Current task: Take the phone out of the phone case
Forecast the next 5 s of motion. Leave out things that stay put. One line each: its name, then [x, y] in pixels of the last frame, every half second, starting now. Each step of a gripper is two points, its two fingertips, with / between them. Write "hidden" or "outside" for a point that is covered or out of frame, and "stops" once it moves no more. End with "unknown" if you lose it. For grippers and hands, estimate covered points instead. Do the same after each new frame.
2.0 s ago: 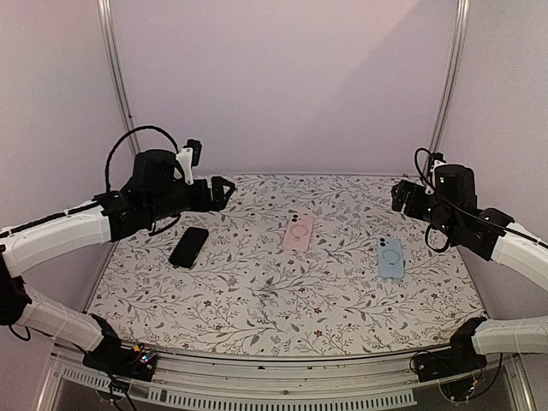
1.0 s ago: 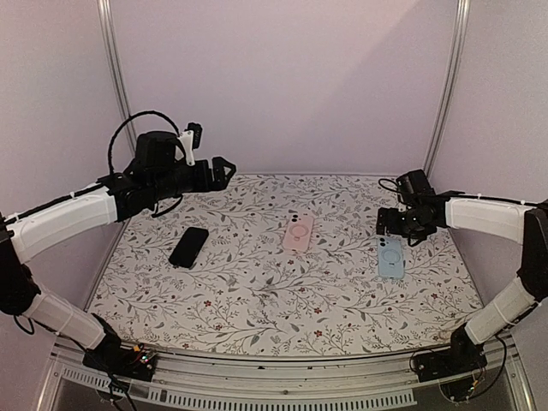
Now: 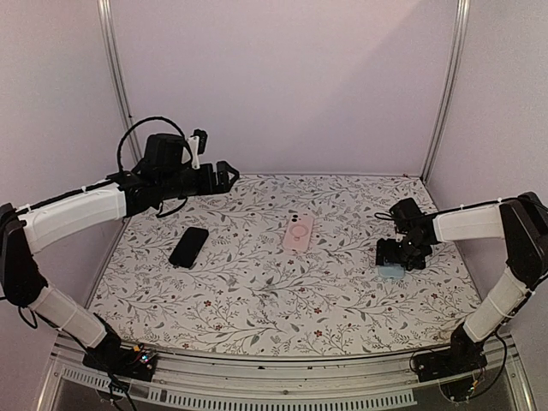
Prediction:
light blue phone case: [390, 258] [389, 258] [387, 259] [365, 248] [337, 236] [309, 231] [281, 227] [263, 226] [261, 231] [260, 234] hidden
silver phone with black screen: [390, 258] [389, 258] [387, 259] [365, 248] [337, 236] [309, 231] [281, 227] [263, 226] [261, 231] [260, 234] hidden
robot's left gripper: [208, 178]/[237, 175] [207, 178]/[235, 174] [208, 179]/[235, 174] [212, 182]/[237, 174] [222, 193]/[243, 181] [242, 215]/[256, 198] [247, 216]/[258, 201] [252, 216]/[255, 211] [253, 217]/[254, 214] [249, 221]/[250, 219] [244, 223]/[246, 220]
robot's right gripper: [379, 260]/[409, 263] [376, 261]/[405, 264] [377, 261]/[400, 264] [359, 255]/[382, 258] [326, 236]/[348, 238] [276, 232]/[298, 228] [257, 230]/[279, 224] [252, 233]/[274, 224] [248, 234]/[275, 220] [246, 241]/[272, 220] [243, 250]/[264, 225]

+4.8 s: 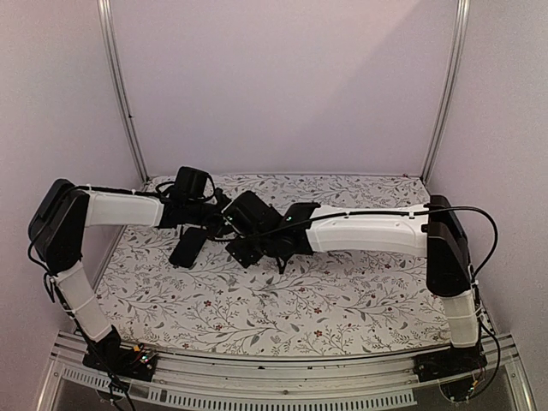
light blue phone case: hidden hidden hidden hidden hidden [261, 219] [266, 201] [267, 190] [267, 188] [268, 184] [270, 184]
silver phone with black screen: hidden hidden hidden hidden hidden [260, 220] [265, 201] [267, 190] [267, 188] [268, 184] [270, 184]
robot's left gripper: [247, 223]/[248, 220] [241, 219]/[243, 217] [239, 215]/[241, 212] [233, 216]/[243, 199] [227, 204]/[243, 180] [214, 177]/[228, 157] [220, 189]/[229, 170] [236, 187]/[238, 170] [251, 183]/[250, 174] [256, 175]/[255, 173] [259, 177]/[258, 175]
robot's right gripper: [238, 247]/[263, 223] [249, 244]/[267, 222] [251, 233]/[257, 224] [250, 228]/[253, 225] [254, 224]/[257, 221] [266, 226]/[269, 224] [275, 206]/[278, 206] [275, 191]/[276, 192] [276, 192]/[278, 194] [277, 188]/[278, 190] [280, 182]/[283, 191]

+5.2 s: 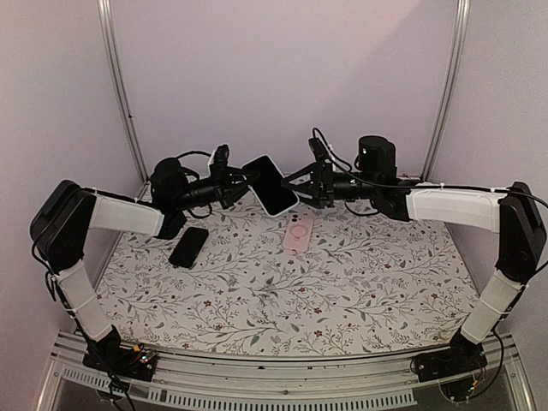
light blue phone case: [271, 186] [270, 178] [268, 169] [269, 167] [270, 166] [270, 167] [271, 168] [272, 168] [273, 164] [276, 164] [279, 162]
silver phone with black screen: [271, 186] [270, 178] [268, 169] [269, 167] [270, 166] [270, 167] [271, 168] [272, 167] [273, 164] [276, 164] [279, 162]
robot's left gripper: [259, 177]/[259, 175] [258, 170]/[257, 168] [258, 160]/[257, 157] [258, 159]/[257, 156] [258, 158]/[257, 156] [258, 158]/[257, 156] [259, 160]/[258, 158] [259, 159]/[258, 157] [261, 156]/[260, 154] [265, 156]/[264, 154] [268, 154]/[267, 152]
robot's right gripper: [284, 182]/[289, 192] [295, 185]/[297, 192] [297, 184]/[298, 189] [298, 184]/[299, 188] [302, 181]/[302, 186] [302, 181]/[302, 185] [303, 186]/[304, 190] [305, 188]/[306, 192] [305, 185]/[306, 190] [304, 185]/[306, 189] [300, 181]/[301, 186]

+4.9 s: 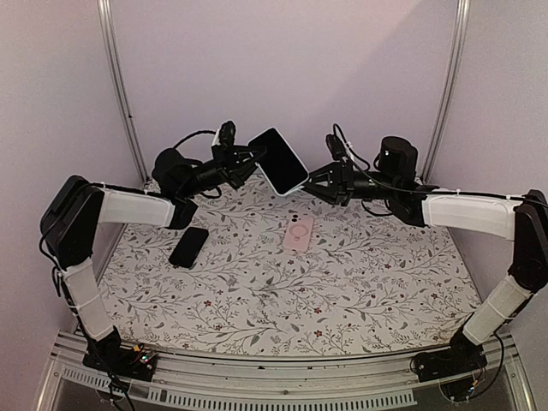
light blue phone case: [279, 162] [280, 163] [285, 174] [290, 185] [289, 186] [288, 187] [286, 187] [283, 187] [285, 185] stops
silver phone with black screen: [279, 162] [280, 163] [285, 174] [290, 184] [289, 186] [287, 187] [284, 187] [282, 187] [283, 185] stops
robot's left gripper: [268, 154]/[267, 152] [269, 155]/[268, 154] [284, 172]/[279, 162] [282, 192]/[285, 174] [276, 199]/[291, 181] [280, 203]/[297, 186] [280, 204]/[297, 186] [284, 206]/[296, 187] [283, 207]/[293, 189] [285, 203]/[293, 186] [286, 199]/[297, 183]
robot's right gripper: [301, 181]/[301, 186] [299, 182]/[299, 184] [298, 190]/[299, 192] [309, 196]/[311, 197] [308, 197]/[311, 197] [300, 198]/[303, 197] [298, 195]/[302, 195] [295, 196]/[299, 196] [297, 197]/[300, 197] [300, 194]/[302, 195] [302, 192]/[305, 192]

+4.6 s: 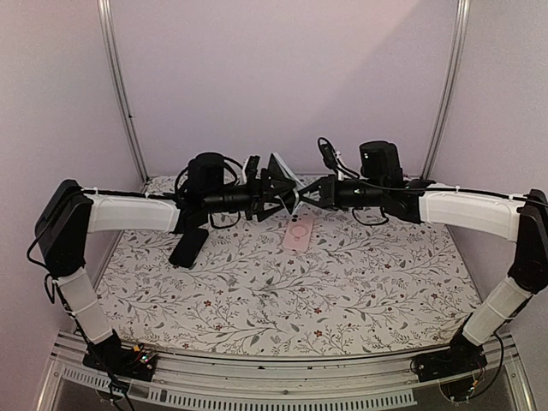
light blue phone case: [286, 184] [289, 182] [291, 180] [294, 179] [296, 181] [294, 185] [293, 190] [286, 224] [276, 236] [272, 239] [271, 237]
silver phone with black screen: [283, 184] [286, 182] [289, 181] [292, 180] [294, 182] [293, 186] [291, 191] [285, 225] [274, 238] [269, 240] [269, 239]
robot's left gripper: [285, 202]/[293, 185] [287, 200]/[298, 184] [288, 200]/[301, 185] [282, 214]/[300, 198] [280, 209]/[298, 191] [283, 201]/[301, 182] [286, 204]/[305, 187] [274, 240]/[294, 225] [261, 254]/[279, 240] [258, 260]/[274, 247] [255, 257]/[272, 243]
robot's right gripper: [300, 193]/[302, 194] [303, 193]/[306, 193] [307, 193]/[310, 192] [311, 187]/[314, 186] [309, 186]/[313, 185] [306, 188]/[310, 187] [306, 191]/[310, 190] [296, 229]/[299, 228] [283, 241]/[286, 240] [280, 243]/[283, 241] [277, 239]/[280, 238]

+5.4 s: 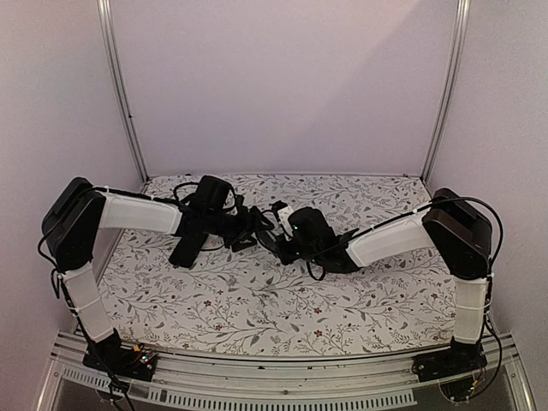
light blue phone case: [271, 235] [271, 237] [271, 240] [270, 240] [269, 241] [268, 242] [269, 242] [270, 241] [271, 241] [276, 239] [283, 226]
silver phone with black screen: [268, 237] [268, 239] [268, 241] [267, 242] [265, 244] [263, 245] [263, 245] [263, 244] [264, 243] [262, 240] [256, 227]
robot's left gripper: [256, 241]/[272, 226] [256, 244]/[272, 229] [254, 253]/[269, 239] [257, 255]/[271, 240] [257, 255]/[270, 242] [254, 257]/[265, 246] [258, 253]/[266, 245] [261, 252]/[267, 246] [266, 251]/[267, 249] [266, 245]/[267, 244] [252, 235]/[253, 234]
robot's right gripper: [277, 239]/[280, 237] [276, 240]/[279, 238] [276, 242]/[279, 240] [275, 243]/[278, 242] [275, 243]/[278, 241] [270, 247]/[273, 245] [270, 250]/[273, 248] [269, 252]/[272, 250] [270, 253]/[273, 252] [276, 247]/[279, 246] [296, 235]/[299, 233]

